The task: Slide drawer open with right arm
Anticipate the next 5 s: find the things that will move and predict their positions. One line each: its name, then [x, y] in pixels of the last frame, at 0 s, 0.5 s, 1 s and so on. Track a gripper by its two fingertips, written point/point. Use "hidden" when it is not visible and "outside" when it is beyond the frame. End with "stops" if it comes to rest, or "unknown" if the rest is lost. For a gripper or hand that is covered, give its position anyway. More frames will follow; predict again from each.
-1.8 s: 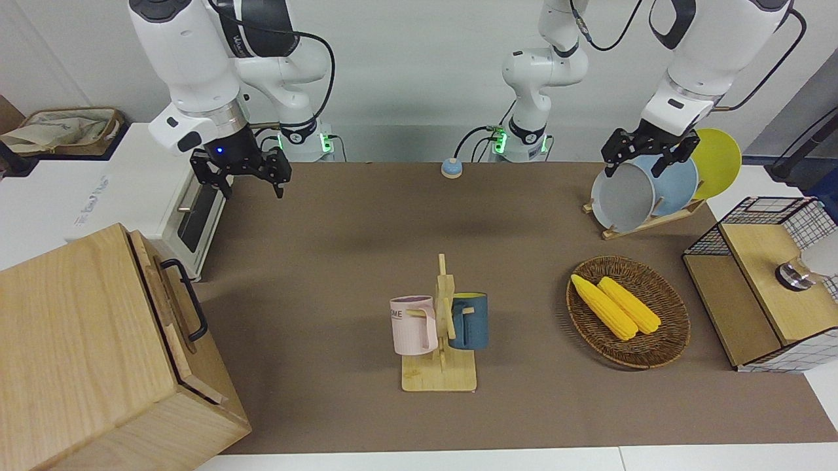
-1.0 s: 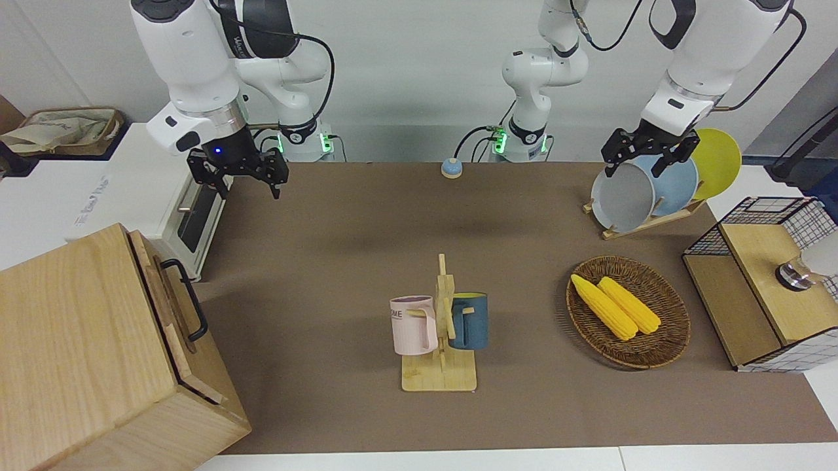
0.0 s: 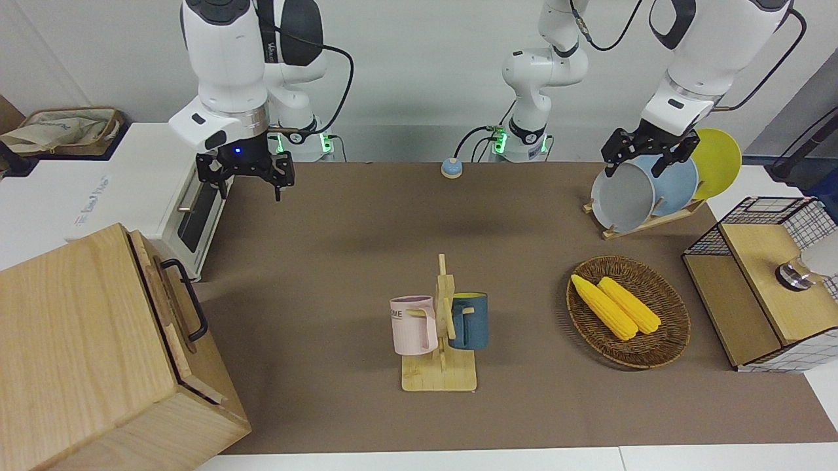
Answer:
robot's right gripper: [227, 196]/[277, 198] [237, 201]/[285, 209] [244, 206]/[283, 220] [245, 221]/[270, 240] [248, 238]/[266, 259] [222, 261]/[241, 283] [193, 277]/[217, 298] [175, 285]/[200, 305] [169, 300]/[184, 311] [175, 306]/[180, 310] [184, 301]/[189, 305]

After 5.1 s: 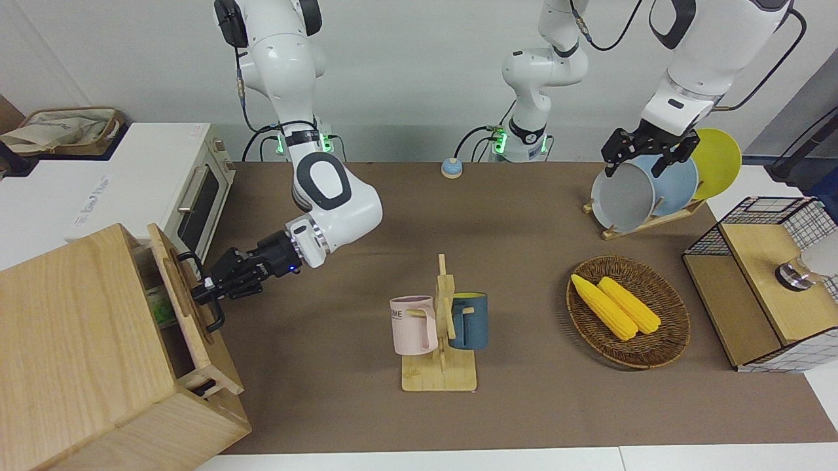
wooden drawer with black handle: [122, 343] [164, 323] [200, 307] [224, 295] [233, 292] stops
small green packet: [160, 306] [202, 287] [239, 269] [265, 256] [274, 252] stops
robot's right gripper: [193, 297]/[197, 301] [237, 275]/[240, 279] [275, 256]/[277, 261] [304, 242]/[306, 246] [311, 238]/[313, 243] [314, 233]/[319, 244] [322, 221]/[330, 244] [346, 207]/[359, 228] [362, 184]/[385, 204] [335, 181]/[372, 194] [296, 173]/[343, 180]

